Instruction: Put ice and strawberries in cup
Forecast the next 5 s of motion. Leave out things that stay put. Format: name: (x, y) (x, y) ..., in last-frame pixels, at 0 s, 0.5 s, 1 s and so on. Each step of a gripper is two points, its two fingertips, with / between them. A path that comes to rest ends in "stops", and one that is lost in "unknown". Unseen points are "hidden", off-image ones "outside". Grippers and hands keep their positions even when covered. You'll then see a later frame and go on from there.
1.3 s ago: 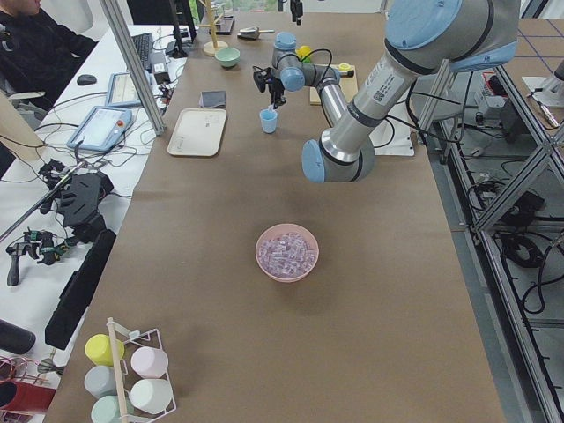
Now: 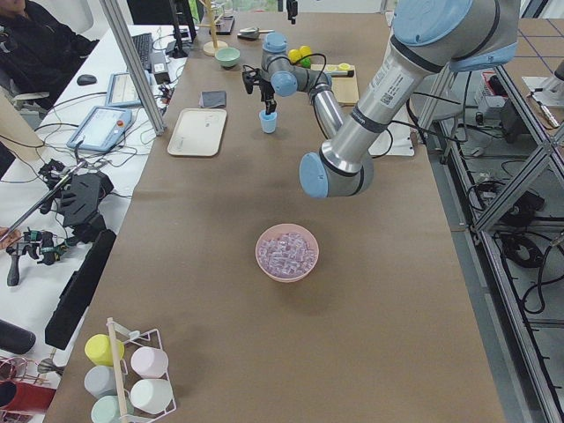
robot's left gripper: (268, 115)/(264, 103) (267, 131)/(265, 117) (260, 142)/(259, 128) (254, 146)/(253, 131) (253, 145)/(253, 130) (253, 144)/(253, 129) (253, 144)/(253, 128) (247, 146)/(248, 130) (233, 174)/(237, 159) (231, 198)/(237, 181) (234, 202)/(240, 185)
robot's right gripper: (293, 23)/(289, 19) (287, 42)/(284, 35) (295, 63)/(287, 55) (297, 69)/(289, 60) (298, 70)/(290, 63) (299, 71)/(293, 65) (298, 70)/(295, 67) (293, 74)/(289, 71) (280, 83)/(278, 80) (271, 101)/(270, 98) (261, 105)/(261, 101)

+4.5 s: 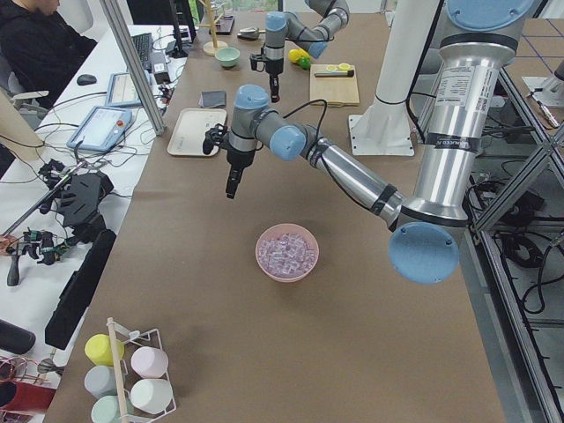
robot's left gripper: (230, 197)/(237, 181) (234, 202)/(240, 185) (234, 203)/(240, 186) (233, 207)/(238, 189) (217, 225)/(225, 204) (205, 270)/(219, 241) (222, 307)/(236, 273) (247, 325)/(256, 290) (242, 339)/(253, 303) (244, 339)/(252, 303) (244, 334)/(252, 299)
robot's right gripper: (272, 100)/(272, 97) (262, 104)/(261, 101) (262, 109)/(262, 104) (262, 107)/(263, 97) (261, 75)/(260, 66) (267, 37)/(264, 29) (281, 12)/(278, 5) (290, 8)/(286, 1) (289, 6)/outside stops

